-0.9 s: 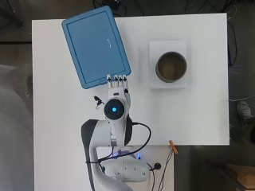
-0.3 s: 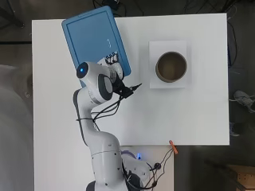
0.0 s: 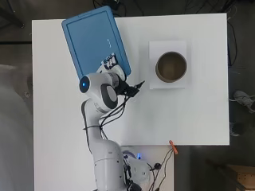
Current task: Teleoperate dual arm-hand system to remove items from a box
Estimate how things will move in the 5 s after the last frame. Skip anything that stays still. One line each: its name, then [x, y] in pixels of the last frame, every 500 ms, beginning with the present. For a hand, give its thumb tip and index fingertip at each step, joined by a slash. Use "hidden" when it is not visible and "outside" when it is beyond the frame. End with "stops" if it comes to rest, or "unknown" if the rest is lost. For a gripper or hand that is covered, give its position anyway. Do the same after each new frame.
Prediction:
blue plastic lid: [96, 47] [96, 47] [95, 48] [96, 47] [95, 45] [92, 43] [89, 35] [85, 10] [99, 18] [109, 25] [109, 25]
white five-fingered robot hand: [106, 71]/[103, 62] [110, 78]/[108, 69] [102, 73]/[98, 63] [105, 74]/[101, 65] [107, 73]/[103, 65] [104, 72]/[99, 66] [99, 66]/[92, 59] [91, 42]/[81, 25] [84, 54]/[85, 44] [80, 63]/[89, 57] [88, 60]/[95, 49]

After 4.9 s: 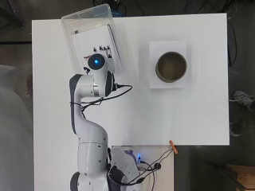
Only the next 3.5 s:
red snack packet: [93, 64] [93, 64] hidden hidden [105, 62] [160, 87] [167, 78] [172, 70]
white five-fingered robot hand: [88, 60]/[95, 48] [88, 60]/[98, 53] [89, 62]/[98, 52] [89, 62]/[96, 50] [101, 68]/[108, 54] [156, 94]/[168, 82] [163, 81]/[178, 67] [169, 70]/[185, 55]

